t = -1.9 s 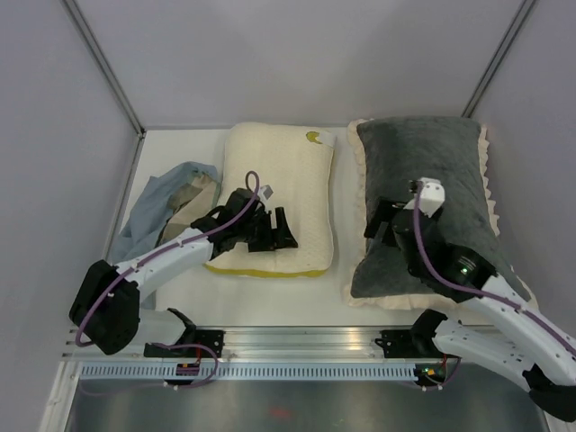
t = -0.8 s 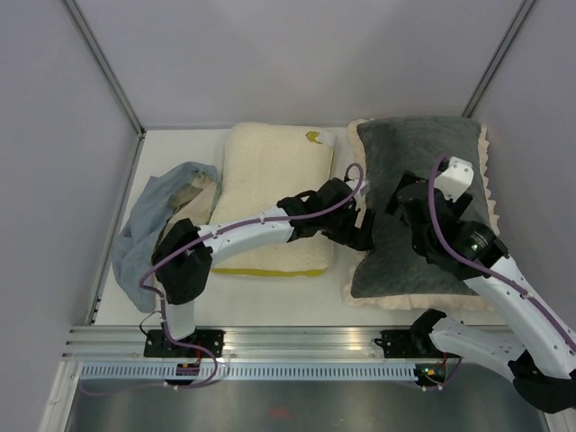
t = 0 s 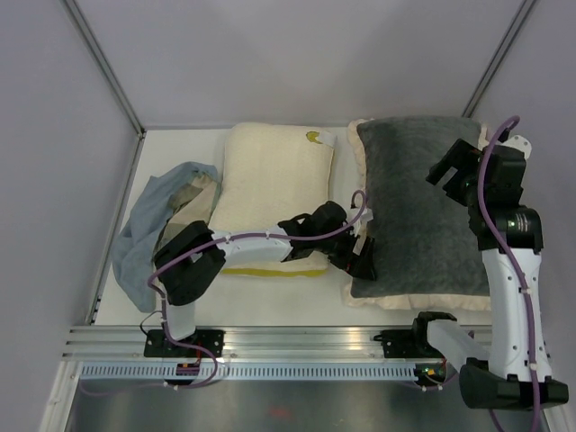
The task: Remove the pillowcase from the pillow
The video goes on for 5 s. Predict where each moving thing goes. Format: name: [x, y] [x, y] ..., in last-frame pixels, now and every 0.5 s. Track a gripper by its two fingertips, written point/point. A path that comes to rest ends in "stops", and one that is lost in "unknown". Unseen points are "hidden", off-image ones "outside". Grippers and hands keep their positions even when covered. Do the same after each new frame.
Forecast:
grey and white ruffled pillowcase: [430, 214] [427, 210] [412, 189] [397, 182] [368, 184] [375, 191] [379, 192] [371, 198] [371, 193] [361, 185] [376, 185]
cream pillow with yellow trim: [274, 201] [274, 201] [274, 201] [273, 201] [271, 202] [265, 203] stops
robot's left gripper: [357, 266]/[375, 278] [381, 278]/[381, 278] [371, 193]/[371, 193] [395, 202]/[395, 202] [420, 224]/[420, 224] [440, 247]/[440, 247] [446, 234]/[446, 234] [428, 237]/[428, 237] [408, 201]/[408, 201] [392, 182]/[392, 182] [435, 193]/[435, 193]
robot's right gripper: [434, 168]/[466, 187] [428, 171]/[459, 188] [410, 195]/[434, 213] [382, 203]/[397, 220] [367, 202]/[380, 218] [403, 222]/[422, 243] [453, 219]/[477, 247] [422, 229]/[442, 253] [432, 199]/[454, 224] [414, 210]/[436, 233] [363, 250]/[378, 265]

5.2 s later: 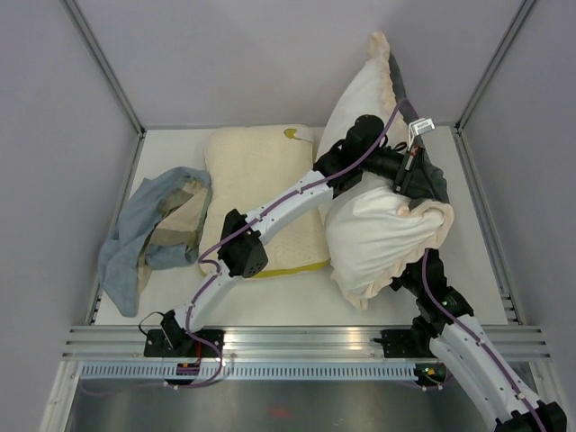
grey and white ruffled pillowcase: [382, 185] [376, 185] [376, 185] [392, 192] [403, 194] stops
robot's left gripper: [440, 203]/[440, 203] [431, 228]/[431, 228] [432, 224]/[435, 225] [408, 193]/[424, 205] [358, 213]/[377, 231] [353, 264]/[360, 270] [368, 286]/[368, 286] [360, 288]/[360, 288] [363, 281]/[364, 282] [373, 191]/[391, 210] [348, 290]/[353, 295]
robot's right gripper: [360, 255]/[373, 268] [423, 231]/[434, 245] [412, 232]/[428, 247] [415, 230]/[433, 246] [406, 204]/[432, 219] [395, 187]/[423, 200] [380, 214]/[404, 222] [386, 233]/[393, 235] [390, 231]/[408, 236] [410, 206]/[442, 222] [371, 217]/[401, 219]

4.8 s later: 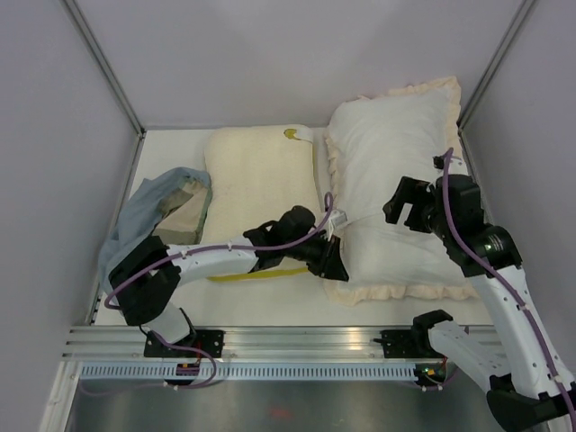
grey and white ruffled pillowcase: [402, 195] [402, 195] [402, 195] [402, 195] [403, 195] [404, 191] [400, 191] [385, 194] [385, 195] [382, 195] [380, 195]
robot's left gripper: [346, 275]/[349, 277] [358, 293]/[363, 296] [355, 290]/[361, 291] [359, 287]/[365, 288] [363, 281]/[371, 281] [358, 253]/[371, 255] [325, 202]/[342, 206] [274, 189]/[297, 194] [284, 202]/[305, 203] [310, 199]/[337, 193] [326, 194]/[351, 189]
robot's right gripper: [385, 207]/[417, 213] [365, 232]/[382, 232] [363, 246]/[378, 246] [368, 244]/[385, 246] [380, 237]/[380, 237] [388, 224]/[388, 224] [362, 209]/[362, 209] [319, 209]/[319, 209] [346, 166]/[378, 168] [367, 179]/[401, 181] [377, 179]/[412, 182]

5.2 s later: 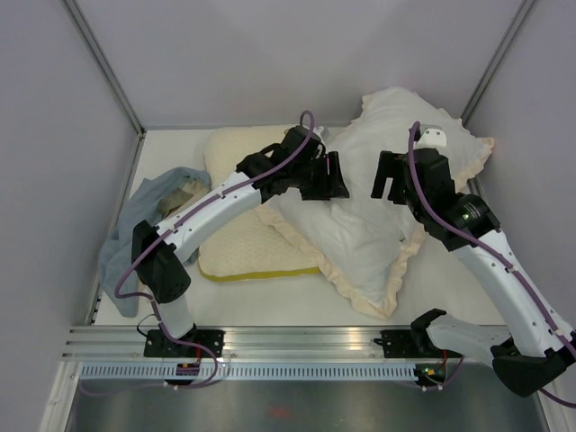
white pillow: hidden hidden hidden hidden hidden [376, 192] [378, 190] [376, 187] [369, 182] stops
robot's left gripper: [330, 197]/[347, 196] [321, 213]/[321, 213] [294, 223]/[294, 223] [293, 231]/[293, 231] [290, 231]/[290, 231] [281, 226]/[281, 226] [270, 221]/[270, 221] [290, 240]/[290, 240] [303, 256]/[306, 258] [302, 245]/[325, 255] [324, 280]/[349, 289]
robot's right gripper: [377, 180]/[412, 183] [360, 188]/[393, 187] [323, 209]/[346, 205] [307, 218]/[333, 211] [306, 216]/[322, 212] [316, 207]/[316, 207] [347, 195]/[347, 195] [334, 195]/[334, 195] [314, 168]/[314, 168] [318, 173]/[318, 173] [332, 165]/[332, 165]

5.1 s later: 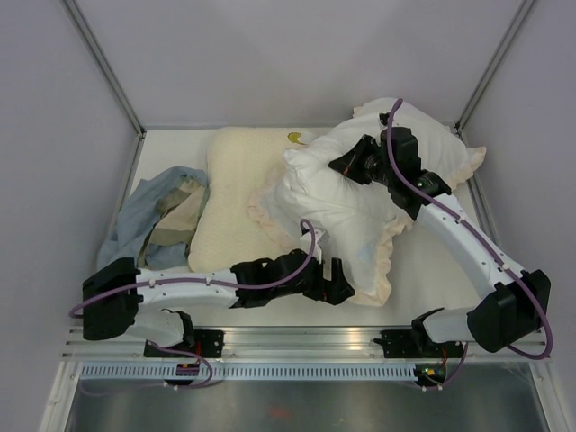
grey and white ruffled pillowcase: [369, 198] [369, 198] [370, 200] [375, 197] [377, 193] [380, 191] [384, 191] [386, 193] [391, 189] [405, 185] [405, 185]
white pillow: [371, 178] [371, 178] [371, 176] [375, 168] [384, 163] [388, 159] [394, 157] [395, 157] [383, 170] [374, 180] [374, 180]
robot's left gripper: [328, 282]/[353, 291] [343, 283]/[369, 290] [366, 297]/[366, 297] [363, 309]/[363, 309] [372, 307]/[372, 307] [379, 307]/[379, 307] [379, 308]/[379, 308] [381, 309]/[381, 309] [354, 312]/[371, 326] [321, 285]/[350, 300] [334, 275]/[362, 284]
robot's right gripper: [333, 164]/[333, 164] [335, 162]/[335, 162] [334, 162]/[334, 162] [345, 133]/[345, 133] [372, 122]/[372, 122] [384, 117]/[384, 117] [393, 114]/[393, 114] [396, 111]/[396, 111] [359, 155]/[359, 155] [365, 168]/[386, 175] [389, 182]/[412, 185]

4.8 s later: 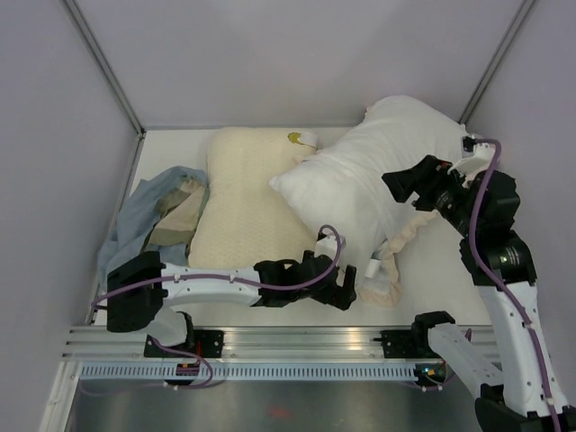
grey and white ruffled pillowcase: [405, 185] [405, 185] [405, 185] [402, 192] [401, 193] [401, 193] [401, 193] [398, 201] [394, 207] [394, 203] [394, 202]
white pillow: [374, 180] [374, 180] [374, 178] [363, 175] [360, 176] [359, 178] [356, 181] [340, 192] [326, 202] [341, 214] [351, 224]
cream pillow with yellow trim: [259, 205] [259, 205] [259, 205] [259, 205] [259, 205] [259, 205] [259, 205] [253, 208] [248, 211] stops
robot's left gripper: [326, 283]/[354, 295] [347, 273]/[375, 280] [353, 261]/[353, 261] [338, 225]/[338, 225] [329, 237]/[329, 237] [327, 241]/[327, 241] [320, 247]/[320, 247] [292, 258]/[292, 258] [271, 266]/[271, 266] [311, 293]/[311, 293] [327, 314]/[345, 338]
robot's right gripper: [385, 174]/[408, 178] [389, 189]/[412, 192] [386, 198]/[409, 202] [381, 224]/[399, 229] [365, 225]/[379, 229] [370, 225]/[375, 227] [375, 226]/[375, 226] [392, 211]/[392, 211] [399, 210]/[399, 210] [412, 205]/[412, 205] [408, 189]/[431, 196]

